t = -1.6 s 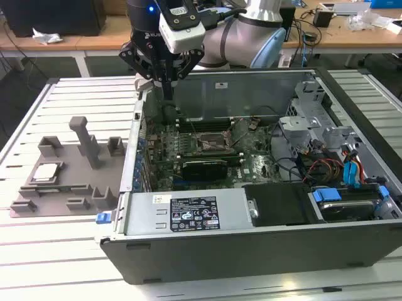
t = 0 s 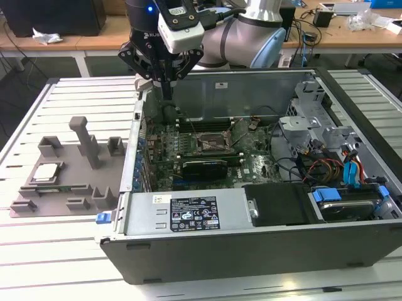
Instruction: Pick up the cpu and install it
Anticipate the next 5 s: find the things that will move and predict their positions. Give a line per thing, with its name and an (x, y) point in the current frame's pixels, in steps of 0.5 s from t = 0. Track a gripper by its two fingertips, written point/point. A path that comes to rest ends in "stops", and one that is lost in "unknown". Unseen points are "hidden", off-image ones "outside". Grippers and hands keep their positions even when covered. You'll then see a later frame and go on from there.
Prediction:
gripper: (170, 98)/(170, 98) (167, 98)/(166, 98) (163, 98)/(163, 98) (159, 98)/(159, 98) (156, 98)/(155, 98) (151, 98)/(151, 98) (147, 98)/(147, 98) (141, 98)/(141, 98) (135, 98)/(135, 98) (131, 98)/(131, 98) (125, 101)/(124, 101)

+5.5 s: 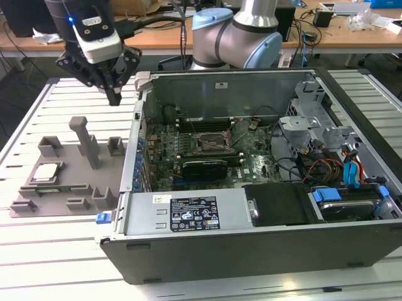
gripper: (117, 103)/(117, 103) (111, 104)/(110, 104) (106, 105)/(105, 105) (100, 106)/(100, 106) (95, 106)/(95, 106) (91, 108)/(91, 108) (84, 111)/(84, 111) (77, 113)/(77, 113) (70, 116)/(70, 116) (60, 120)/(60, 120) (52, 123)/(52, 123)

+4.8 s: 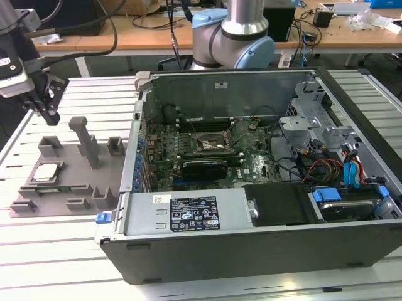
gripper: (55, 122)/(54, 122) (48, 124)/(48, 124) (44, 127)/(43, 127) (39, 130)/(39, 130) (35, 133)/(34, 133) (32, 134)/(32, 134) (32, 134)/(32, 134) (32, 134)/(32, 134) (32, 134)/(32, 134) (34, 137)/(34, 137) (36, 141)/(36, 141)

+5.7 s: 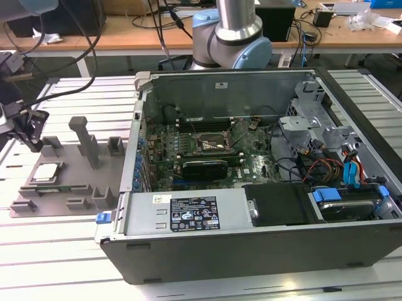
gripper: (38, 148)/(38, 148) (39, 153)/(39, 153) (41, 157)/(40, 157) (41, 160)/(41, 160) (42, 163)/(42, 163) (43, 166)/(43, 166) (43, 168)/(43, 168) (45, 168)/(42, 168) (50, 167)/(36, 167) (52, 167)/(33, 167) (54, 167)/(32, 167)

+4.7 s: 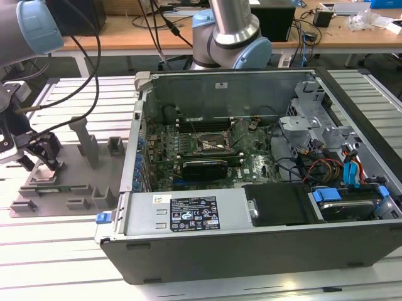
gripper: (53, 167)/(32, 167) (54, 167)/(32, 168) (54, 168)/(32, 170) (55, 169)/(33, 171) (56, 169)/(34, 171) stops

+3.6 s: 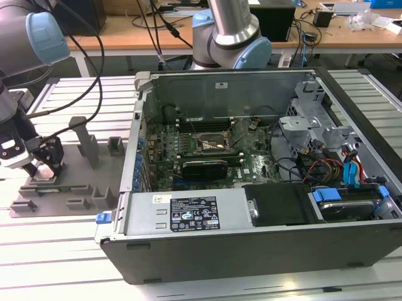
silver square CPU: (46, 172) (45, 171) (44, 170) (43, 169) (42, 168) (41, 166) (40, 162) (38, 159) (36, 156) (35, 153) (33, 149)
gripper: (58, 171)/(35, 173) (57, 171)/(37, 173) (57, 172)/(37, 173) (56, 171)/(36, 172) (55, 168)/(35, 170) (53, 165)/(33, 166) (52, 162)/(31, 163) (50, 159)/(29, 161) (48, 155)/(27, 156) (47, 151)/(26, 153) (45, 147)/(24, 149)

